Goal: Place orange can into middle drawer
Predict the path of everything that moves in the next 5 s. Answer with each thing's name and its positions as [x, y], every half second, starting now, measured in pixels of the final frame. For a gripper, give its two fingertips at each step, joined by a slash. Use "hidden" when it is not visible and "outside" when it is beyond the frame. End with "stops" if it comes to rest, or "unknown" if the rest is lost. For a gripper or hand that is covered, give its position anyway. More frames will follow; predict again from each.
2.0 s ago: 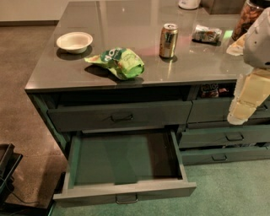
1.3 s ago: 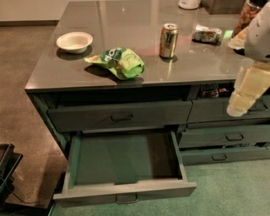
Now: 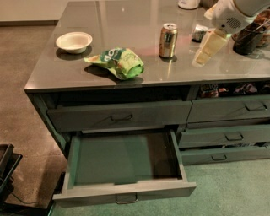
robot gripper: [197, 64]/[206, 15] [193, 66]/[203, 20] [189, 68]/[200, 24] [182, 65]/[195, 25] [176, 62]/[192, 24] [171, 60]/[189, 25] [167, 58]/[185, 26] [162, 57]/[181, 27] [158, 56]/[176, 28] [158, 51]/[170, 33] [160, 49]/[166, 37]

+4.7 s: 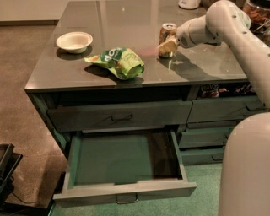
orange can: [167, 40] [167, 40] [170, 41] [181, 37] [187, 35] [192, 33] [196, 31] [197, 43] [182, 78] [168, 107] [167, 109]
robot gripper: [159, 49]/[166, 37] [160, 49]/[166, 36] [164, 51]/[169, 38] [174, 48]/[180, 32] [180, 46]/[187, 30] [185, 46]/[192, 28] [190, 45]/[197, 26] [189, 60]/[198, 38] [175, 92]/[181, 73] [163, 119]/[167, 101] [162, 121]/[167, 103]

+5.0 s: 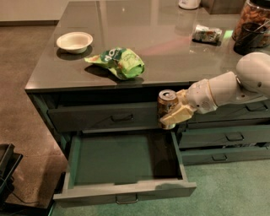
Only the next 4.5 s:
orange can: [167, 109] [158, 125] [151, 134] [145, 138] [142, 143] [138, 148] [135, 153] [133, 157] stops
robot gripper: [162, 121]/[167, 103] [153, 138]/[157, 120] [146, 145]/[150, 128] [141, 148]/[144, 133] [138, 153]/[141, 138] [136, 157]/[137, 143] [132, 162]/[134, 148] [130, 166]/[132, 152] stops

